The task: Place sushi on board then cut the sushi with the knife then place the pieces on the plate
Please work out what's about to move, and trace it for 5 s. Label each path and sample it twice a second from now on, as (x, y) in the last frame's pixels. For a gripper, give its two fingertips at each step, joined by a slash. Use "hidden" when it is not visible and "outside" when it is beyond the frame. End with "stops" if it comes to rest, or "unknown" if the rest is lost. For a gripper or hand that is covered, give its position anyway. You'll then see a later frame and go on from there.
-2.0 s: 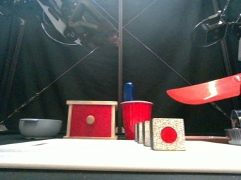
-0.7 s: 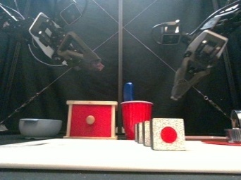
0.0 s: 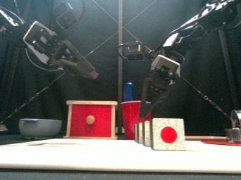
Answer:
sushi piece with green centre: (145, 133) (145, 133) (147, 130) (168, 119) hidden hidden hidden hidden hidden hidden hidden
sushi piece with red centre: (149, 133) (149, 133) (149, 133) (149, 133) (149, 133) (149, 133) (149, 133) (156, 130) (173, 121) (189, 117) (189, 132)
left gripper: (98, 75)/(95, 77) (96, 77)/(93, 80) (97, 78)/(94, 81) (97, 78)/(94, 81) stops
right gripper: (142, 117)/(141, 117) (145, 128)/(143, 127) (149, 128)/(147, 127) (169, 118)/(167, 117) (174, 131)/(173, 129) (168, 121)/(166, 120) (156, 113)/(153, 112) (158, 125)/(155, 123) (176, 119)/(174, 117) (192, 118)/(191, 117) (184, 126)/(186, 125)

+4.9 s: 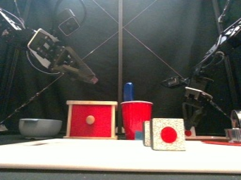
sushi piece with green centre: (157, 133) (157, 133) (157, 133) (157, 133) (166, 121) (194, 115) (201, 126) (205, 133) stops
sushi piece with red centre: (168, 134) (168, 134) (168, 134) (168, 134) (168, 134) (168, 134) (168, 134) (168, 134) (168, 134) (168, 134) (173, 127)
right gripper: (187, 130)/(190, 129) (168, 110)/(165, 109) (160, 119)/(155, 118) (157, 132)/(153, 131) (165, 122)/(163, 120) (193, 115)/(192, 114) (195, 119)/(191, 118) (184, 109)/(179, 107) (169, 101)/(163, 103) (167, 122)/(157, 123) (171, 130)/(166, 128)

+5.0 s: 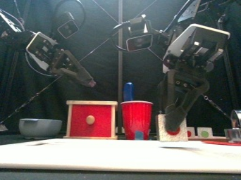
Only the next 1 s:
sushi piece with red centre: (172, 128) (185, 106) hidden
right gripper: (171, 131)/(165, 129) (184, 108)/(183, 106) (190, 125)/(187, 123)

